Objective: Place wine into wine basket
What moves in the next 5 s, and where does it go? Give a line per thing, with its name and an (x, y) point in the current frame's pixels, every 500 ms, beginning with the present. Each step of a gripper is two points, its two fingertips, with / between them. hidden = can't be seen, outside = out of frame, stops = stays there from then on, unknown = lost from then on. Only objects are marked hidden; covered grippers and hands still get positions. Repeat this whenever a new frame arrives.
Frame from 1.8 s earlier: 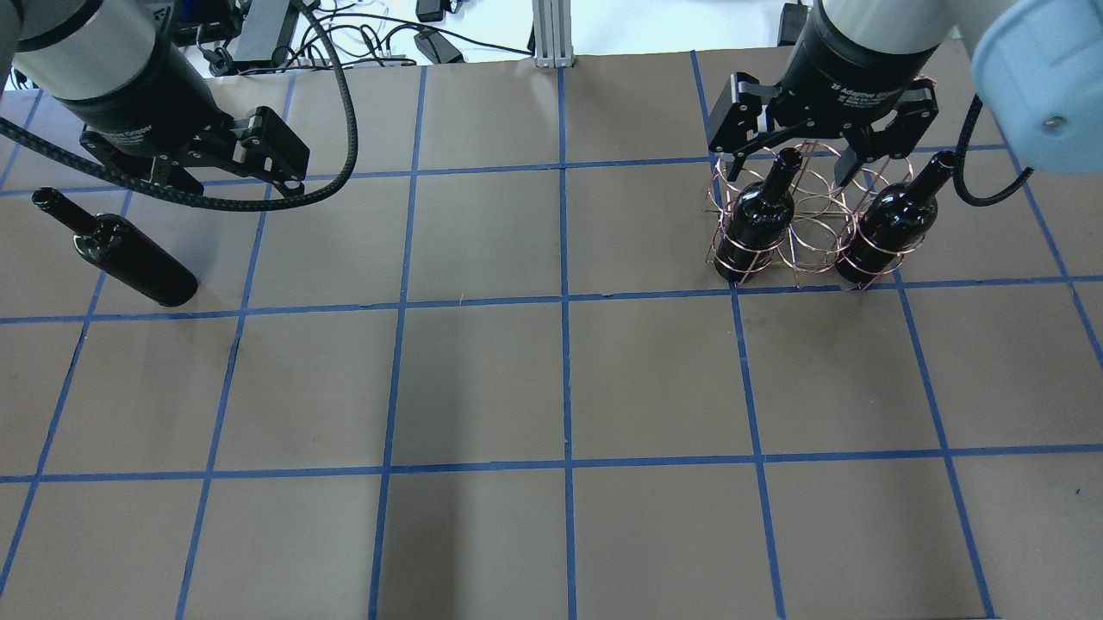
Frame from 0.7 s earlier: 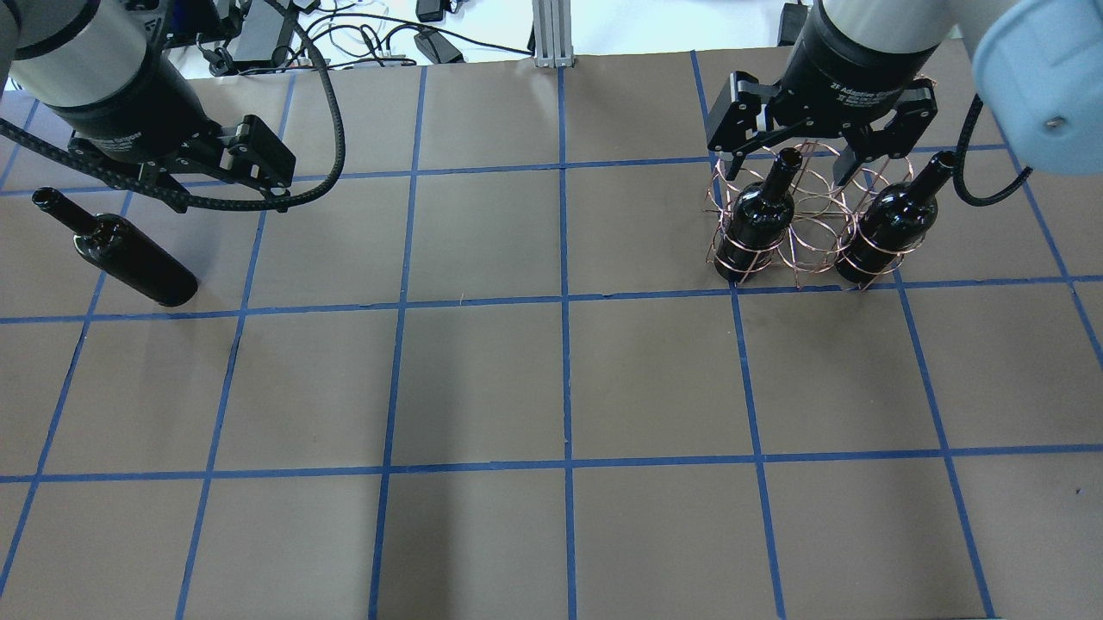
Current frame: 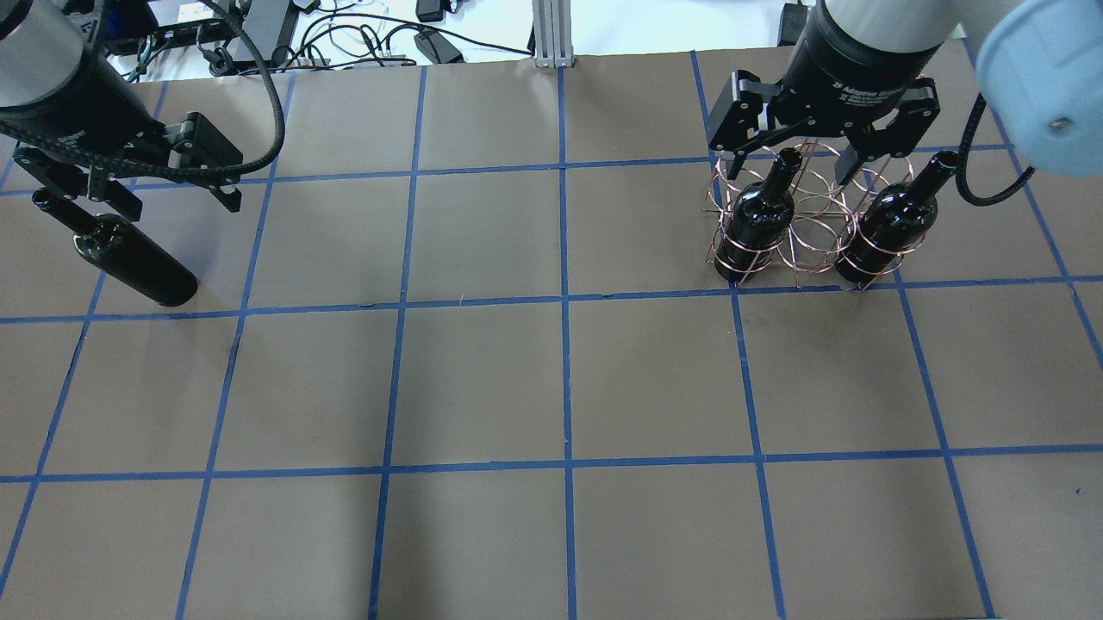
robot's left gripper: (144, 213)/(236, 204) (133, 212)/(226, 202) (142, 214)/(234, 204) (155, 215)/(247, 206) (93, 194)/(182, 192) outside/(67, 180) (7, 182)/(78, 181) (31, 196)/(94, 196) (45, 204)/(98, 203) (54, 207)/(97, 206) (69, 214)/(90, 214)

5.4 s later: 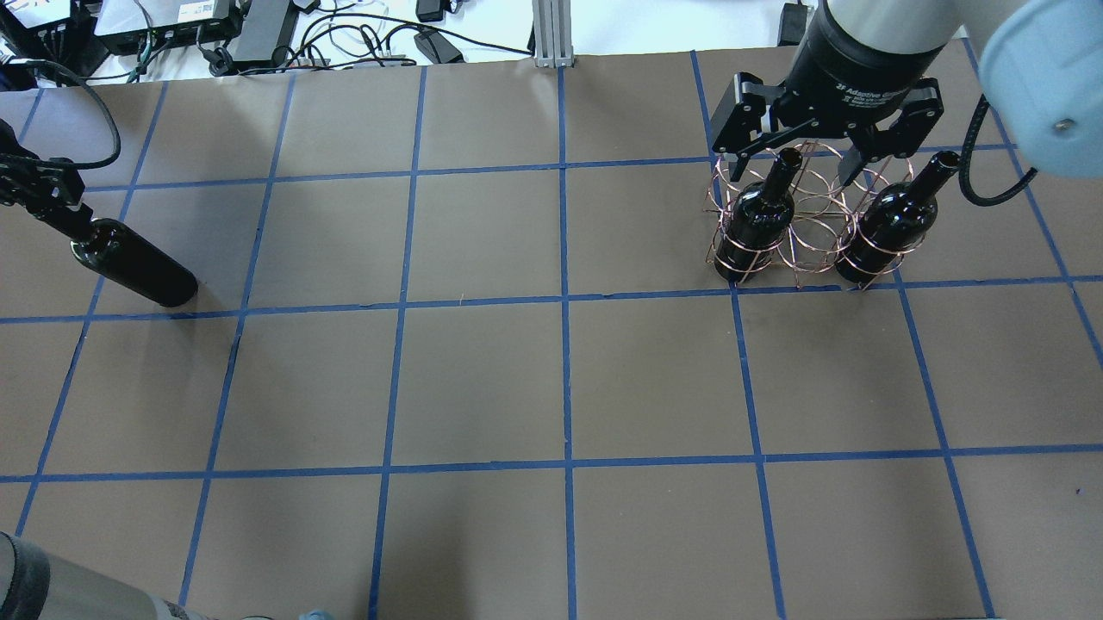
dark wine bottle: (126, 257) (128, 253) (128, 255) (129, 253) (137, 229) (230, 223) (347, 225) (398, 272) (430, 330) (462, 389) (464, 392)
robot's left gripper: (67, 217)/(88, 217) (56, 215)/(91, 215) (35, 213)/(93, 213) (60, 226)/(86, 225) (66, 208)/(88, 208) (160, 160)/(184, 160) (301, 187)/(326, 185) (400, 271)/(427, 269) (429, 343)/(455, 342) (430, 358)/(457, 359) (425, 359)/(451, 359)

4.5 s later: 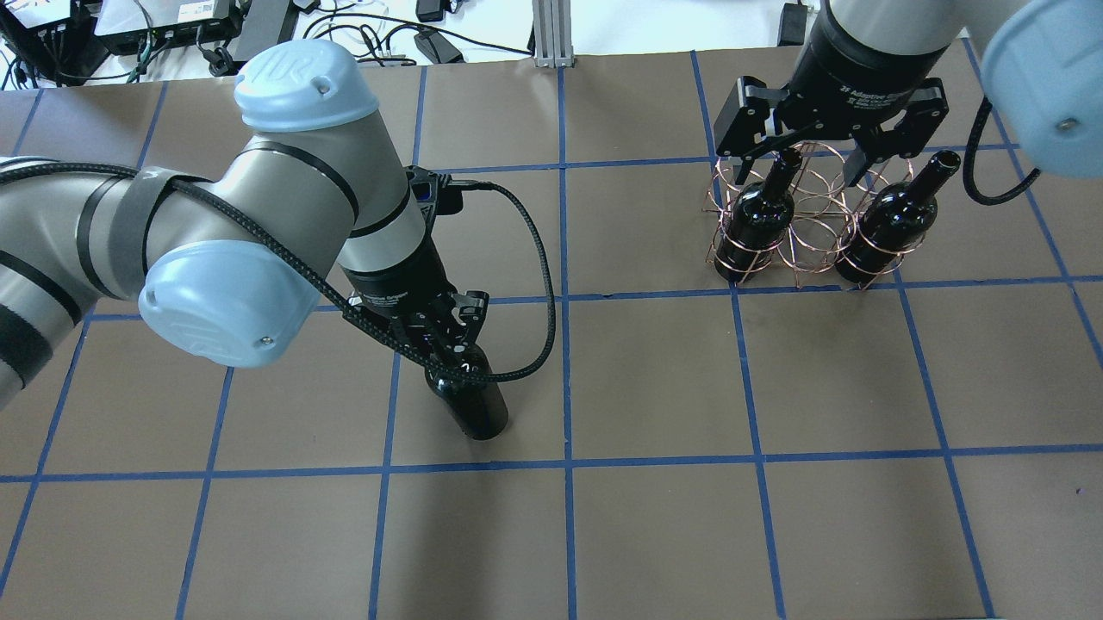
robot's left gripper: (430, 358)/(456, 359) (425, 359)/(451, 359) (421, 361)/(455, 361) (379, 338)/(462, 338) (275, 259)/(365, 249) (134, 194)/(227, 182) (63, 185)/(160, 185) (49, 191)/(146, 194) (39, 197)/(137, 199) stops
robot's right gripper: (742, 175)/(845, 177) (741, 175)/(844, 177) (741, 175)/(843, 177) (741, 176)/(843, 179) (733, 176)/(834, 179) (664, 175)/(763, 182) (503, 222)/(598, 230) (413, 294)/(499, 304) (405, 356)/(483, 364) (416, 376)/(489, 384) (418, 372)/(482, 380)

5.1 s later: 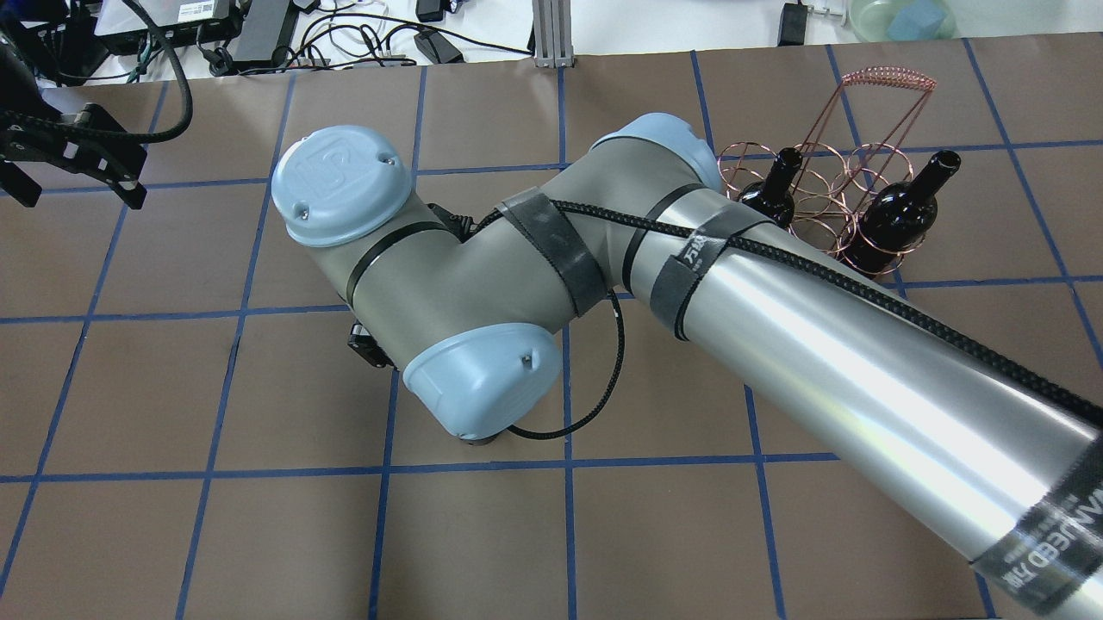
dark wine bottle: (460, 398) (466, 381) (552, 333) (730, 297) (859, 243) (878, 172) (867, 170) (860, 168) (857, 166) (855, 170) (851, 178)
robot's left gripper: (39, 199)/(137, 201) (40, 203)/(138, 205) (57, 203)/(154, 204) (139, 202)/(235, 195) (165, 203)/(261, 196) stops
robot's right gripper: (421, 372)/(480, 379) (442, 364)/(470, 367) (535, 303)/(567, 306) (734, 266)/(770, 263) (898, 191)/(932, 183) (909, 114)/(940, 104) (894, 117)/(921, 107) (882, 119)/(908, 108) (874, 119)/(900, 109) (877, 117)/(903, 108) (874, 127)/(900, 117)

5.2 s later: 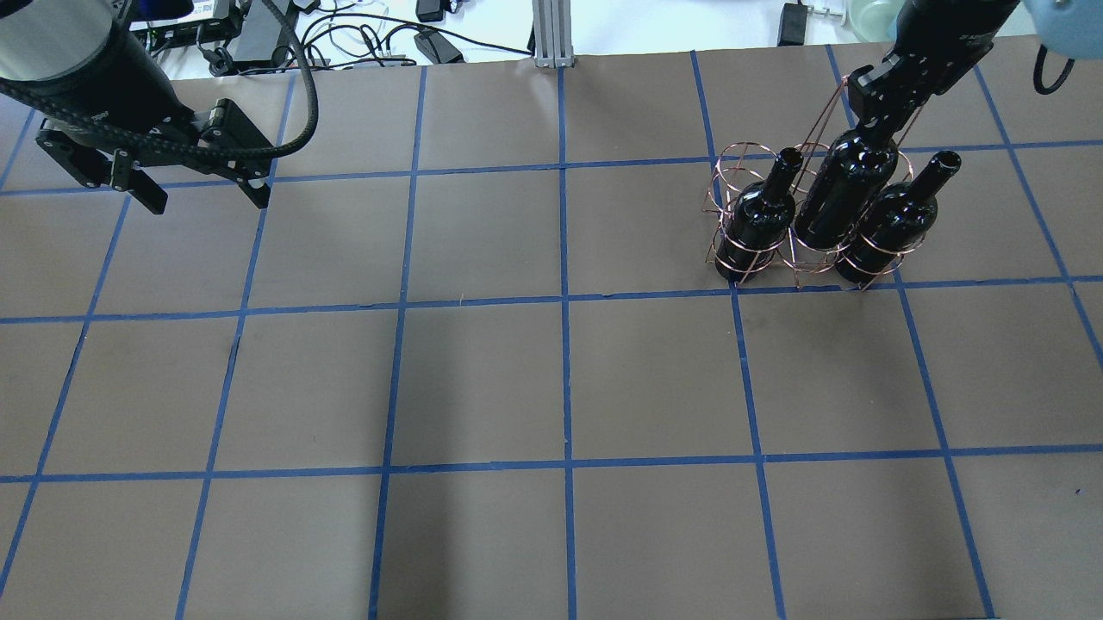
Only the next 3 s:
dark wine bottle: (848, 183) (837, 200) (830, 212) (826, 221) stops
robot's right gripper: (870, 131)/(895, 121) (853, 153)/(876, 144) (849, 152)/(877, 141) (854, 131)/(924, 106) (837, 150)/(940, 132) (772, 164)/(880, 153) (759, 166)/(866, 161)

